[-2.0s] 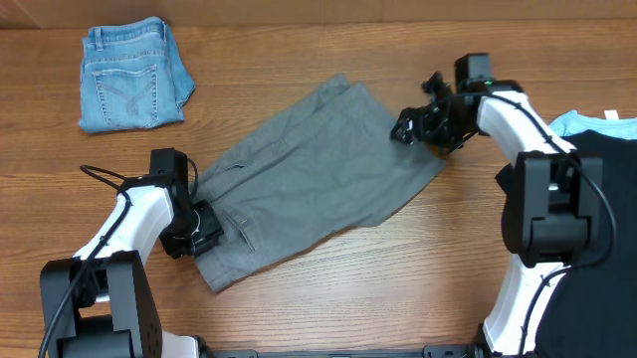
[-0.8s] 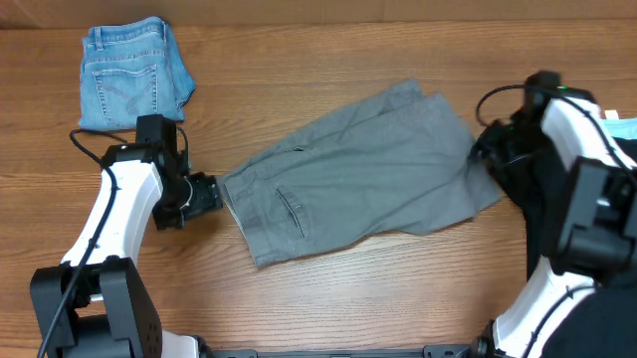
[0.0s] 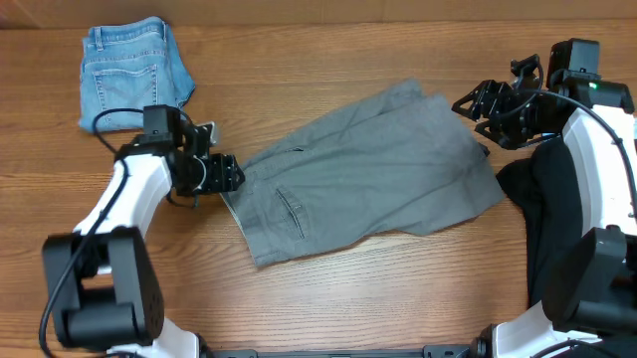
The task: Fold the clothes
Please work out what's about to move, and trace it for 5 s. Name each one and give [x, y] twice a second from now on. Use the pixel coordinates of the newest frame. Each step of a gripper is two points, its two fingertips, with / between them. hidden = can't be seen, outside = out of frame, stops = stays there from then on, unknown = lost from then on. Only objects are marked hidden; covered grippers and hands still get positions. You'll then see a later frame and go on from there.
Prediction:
grey shorts: [362, 174] [359, 175] [340, 179] [332, 180] [332, 180] [332, 180] [332, 180] [333, 180] [334, 178] stops
robot's left gripper: [218, 182]/[243, 178] [240, 186]/[241, 186] [192, 183]/[198, 182] [186, 213]/[190, 212] [184, 214]/[194, 212] [189, 214]/[201, 211] [189, 213]/[202, 210] [190, 214]/[201, 211] [186, 209]/[197, 206] [166, 199]/[187, 194] [172, 197]/[204, 190]
robot's right gripper: [453, 109]/[476, 128] [454, 112]/[476, 131] [456, 113]/[479, 132] [445, 105]/[468, 117] [401, 79]/[432, 87] [397, 103]/[420, 108] [395, 106]/[412, 110] [401, 110]/[401, 110] [409, 92]/[409, 92] [389, 63]/[406, 67] [411, 82]/[434, 93]

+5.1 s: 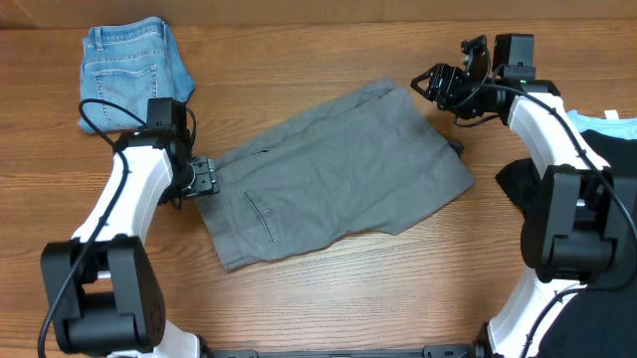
grey shorts: [335, 175] [335, 175] [335, 175] [345, 173] [344, 175] [320, 166] [287, 133] [277, 122] stops
robot's left gripper: [174, 193]/[210, 186] [190, 223]/[231, 211] [190, 244]/[231, 224] [224, 220]/[252, 203] [246, 228]/[248, 226] [180, 200]/[181, 200] [173, 108]/[174, 107] [282, 111]/[315, 100] [240, 135]/[274, 124] [181, 146]/[229, 133] [204, 191]/[242, 175]
robot's right gripper: [412, 87]/[434, 98] [409, 128]/[431, 143] [407, 145]/[431, 160] [399, 151]/[424, 164] [400, 152]/[425, 165] [401, 158]/[426, 171] [401, 158]/[427, 171] [401, 158]/[427, 171] [378, 160]/[401, 166] [317, 161]/[346, 156] [308, 155]/[335, 155]

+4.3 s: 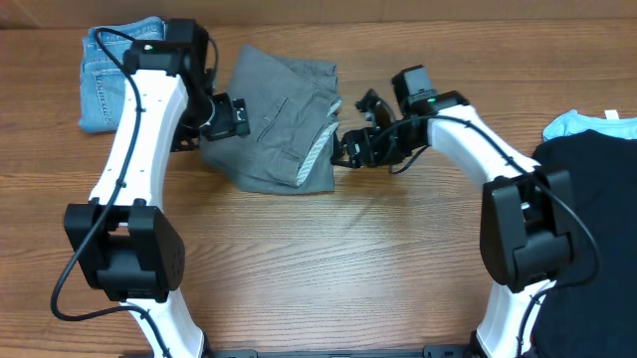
grey shorts: [279, 123] [279, 123] [279, 123] [279, 123] [281, 125] [282, 146] [277, 166] [284, 160] [291, 157] [296, 156] [248, 122]
robot's left gripper: [194, 147]/[242, 134] [194, 177]/[234, 163] [221, 199]/[254, 174] [239, 189]/[261, 167] [256, 169]/[263, 161] [243, 204]/[246, 203] [224, 206]/[239, 200] [211, 197]/[245, 180] [243, 194]/[267, 167] [281, 184]/[281, 183] [263, 172]/[263, 171]
robot's right gripper: [332, 162]/[360, 159] [314, 158]/[343, 157] [308, 158]/[333, 160] [313, 164]/[337, 168] [313, 161]/[336, 166] [343, 141]/[359, 149] [308, 174]/[317, 173] [338, 165]/[343, 166] [339, 165]/[345, 165] [342, 164]/[347, 165] [372, 152]/[378, 154]

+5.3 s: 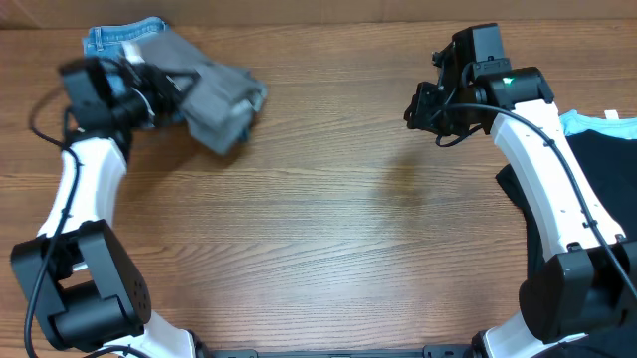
grey shorts: [199, 87] [146, 38] [143, 28] [225, 33] [185, 63] [148, 98] [142, 100] stops
robot's left gripper: [195, 75]/[196, 74] [104, 1]/outside outside outside [162, 39]/[163, 38] [73, 107]/[102, 78] [67, 117]/[76, 105] [142, 80]/[175, 77] [154, 139]/[225, 142] [137, 173]/[213, 171] [146, 165]/[220, 163]
robot's right gripper: [406, 118]/[413, 120] [404, 125]/[412, 127] [405, 128]/[412, 130] [405, 130]/[413, 133] [405, 132]/[413, 135] [406, 134]/[414, 136] [405, 132]/[414, 134] [413, 116]/[433, 119] [434, 121]/[483, 120] [437, 151]/[492, 150] [440, 154]/[497, 154]

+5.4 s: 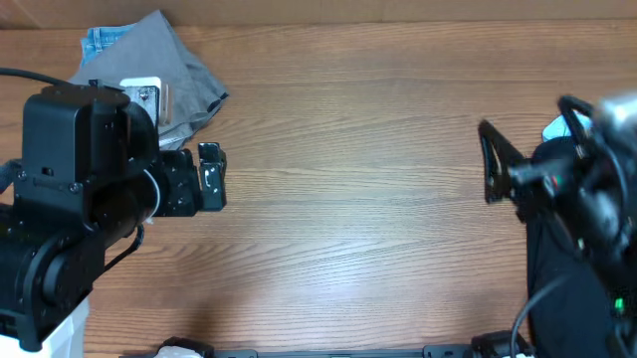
robot's left gripper: [151, 161]/[224, 159] [152, 161]/[225, 158] [152, 161]/[225, 158] [152, 161]/[225, 158] [152, 161]/[225, 158] [136, 97]/[215, 96] [109, 145]/[185, 148] [150, 196]/[213, 202] [173, 207]/[227, 212] stops
robot's right gripper: [479, 123]/[556, 99] [451, 200]/[511, 184] [436, 215]/[488, 202] [430, 218]/[480, 207] stops

